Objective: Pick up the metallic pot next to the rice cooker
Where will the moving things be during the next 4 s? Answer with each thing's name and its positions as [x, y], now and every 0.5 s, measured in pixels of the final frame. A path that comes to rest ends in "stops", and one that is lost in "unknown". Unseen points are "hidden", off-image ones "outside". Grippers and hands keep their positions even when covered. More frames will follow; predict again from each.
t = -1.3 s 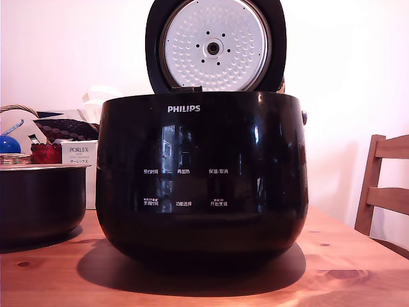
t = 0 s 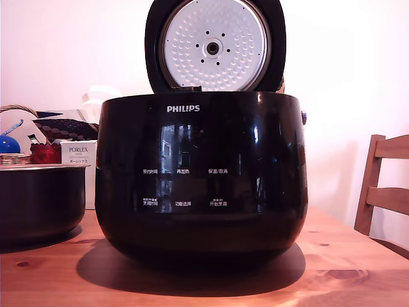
dark metallic pot: [33, 205] [33, 205] [33, 205] [33, 205] [30, 204] [27, 202] [20, 194] [14, 157] [33, 40]

